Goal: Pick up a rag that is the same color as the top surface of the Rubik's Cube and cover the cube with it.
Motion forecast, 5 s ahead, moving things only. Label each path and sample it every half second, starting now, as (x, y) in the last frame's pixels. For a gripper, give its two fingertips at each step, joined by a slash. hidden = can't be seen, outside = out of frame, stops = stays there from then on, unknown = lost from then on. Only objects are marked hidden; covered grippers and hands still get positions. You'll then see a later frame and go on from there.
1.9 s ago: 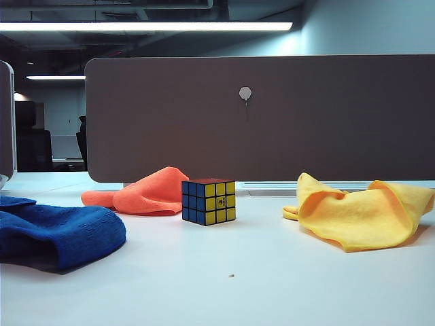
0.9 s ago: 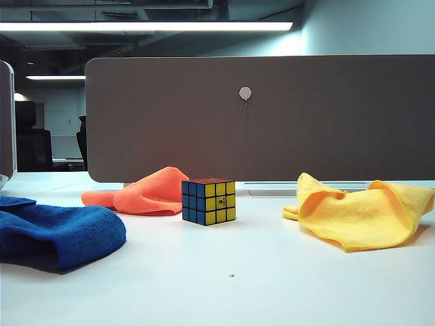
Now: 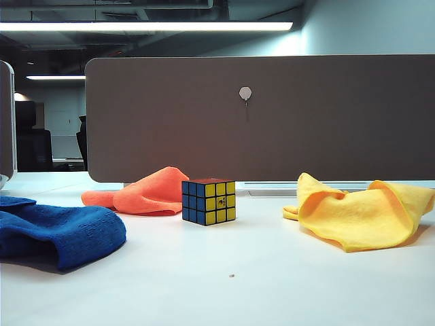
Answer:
robot's left gripper: outside outside outside (90, 12)/(90, 11) (96, 9)/(96, 9) outside (115, 32)/(116, 32) (120, 77)/(124, 76) (108, 134)/(130, 132) (104, 169)/(139, 167) (114, 189)/(144, 187)
robot's right gripper: outside outside (303, 3)/(303, 3) (310, 11)/(310, 11) (310, 11)/(310, 11) (312, 17)/(312, 17) (300, 13)/(300, 13) stops

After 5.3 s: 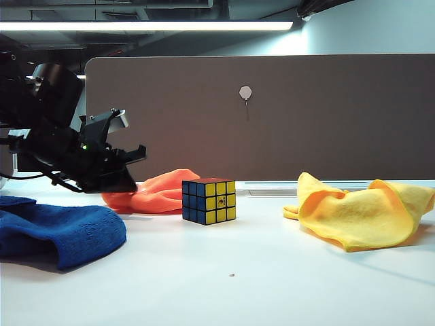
orange-red rag: (157, 194) (161, 190) (161, 191) (161, 191) (162, 191) (165, 192) (170, 186) (159, 167) (169, 152) (189, 142) (206, 141)
robot's left gripper: (135, 190)/(135, 190) (153, 159)/(153, 159) (168, 106)/(168, 105) (145, 153)/(169, 135) (142, 179)/(168, 162) (157, 177)/(164, 172) (168, 170)/(168, 170) (177, 118)/(178, 117) (188, 68)/(188, 67) (187, 70)/(187, 70) (247, 49)/(247, 48)
robot's right gripper: (300, 13)/(300, 13) (300, 13)/(300, 13) (300, 13)/(300, 13) (300, 13)/(300, 13) (300, 13)/(300, 13) (303, 18)/(303, 18) (303, 18)/(303, 18) (303, 18)/(303, 18) (305, 20)/(305, 20) stops

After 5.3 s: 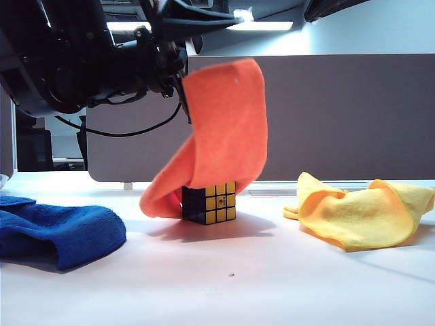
orange-red rag: (215, 140) (221, 137) (226, 135) (223, 159) (217, 189) (210, 187) (215, 190) (218, 198) stops
robot's left gripper: (251, 69)/(243, 27) (265, 71)/(255, 4) (274, 47)/outside (266, 122)/(270, 63) (215, 170)/(227, 118) (205, 169)/(224, 128) (216, 110)/(226, 69) (161, 103)/(178, 78) (91, 34)/(95, 27) (74, 16)/(74, 15) (51, 14)/(51, 14)
robot's right gripper: (307, 18)/(307, 18) (307, 18)/(307, 18) (309, 23)/(309, 23) (309, 23)/(309, 23) (308, 21)/(308, 21) (306, 18)/(306, 18) (306, 18)/(306, 18) (302, 9)/(302, 9) outside outside outside

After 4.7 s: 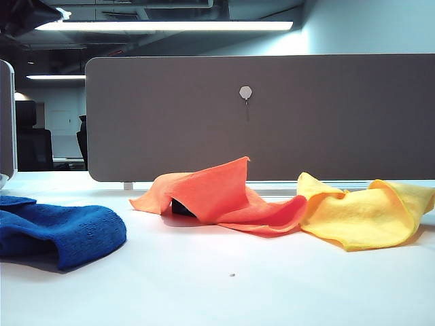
robot's left gripper: (64, 15)/(64, 15) (32, 14)/(32, 14) outside outside outside outside outside outside outside outside outside

